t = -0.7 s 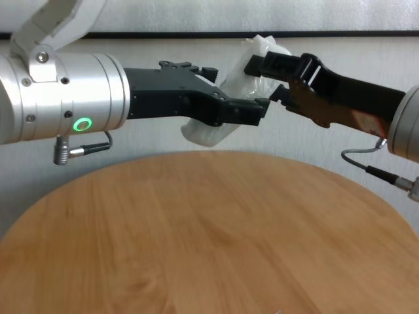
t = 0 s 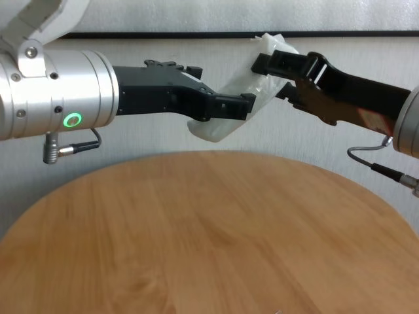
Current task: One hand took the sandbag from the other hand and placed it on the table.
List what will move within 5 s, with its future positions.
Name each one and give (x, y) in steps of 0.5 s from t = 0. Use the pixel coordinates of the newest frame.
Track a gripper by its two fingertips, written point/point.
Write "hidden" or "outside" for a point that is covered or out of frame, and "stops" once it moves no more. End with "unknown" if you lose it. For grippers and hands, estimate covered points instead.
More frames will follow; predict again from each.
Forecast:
white plastic-wrapped sandbag: (243, 89) (252, 90) (262, 93) (277, 102) (295, 116) (319, 134) (344, 160) (366, 181) (378, 189) (383, 196) (382, 202)
robot's left gripper: (198, 59)/(247, 83) (186, 54)/(236, 74) (152, 57)/(203, 75) (112, 70)/(164, 88) (102, 75)/(154, 92) (105, 75)/(157, 92) stops
robot's right gripper: (255, 57)/(268, 78) (263, 58)/(277, 78) (271, 63)/(285, 81) (283, 71)/(297, 88) (297, 87)/(313, 102) (318, 108)/(335, 120) (342, 133)/(360, 143) (359, 156)/(379, 165) (371, 165)/(392, 173) (374, 172)/(395, 179) (374, 177)/(396, 184)

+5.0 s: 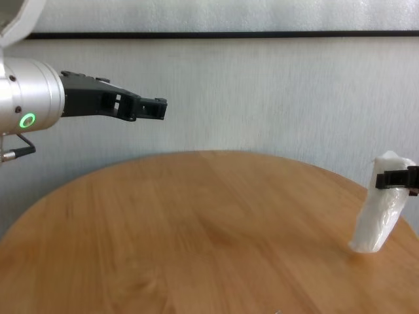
white plastic-wrapped sandbag: (382, 202) (378, 205) (374, 210) (370, 213) (366, 212) (361, 211) stops
robot's right gripper: (374, 177)/(396, 184) (372, 176)/(396, 183) (366, 173)/(401, 184) (363, 172)/(405, 185) (363, 171)/(405, 185) (360, 168)/(402, 181) (346, 150)/(387, 161) (320, 127)/(360, 135) (279, 113)/(320, 119) (243, 104)/(285, 109) (219, 105)/(262, 110)

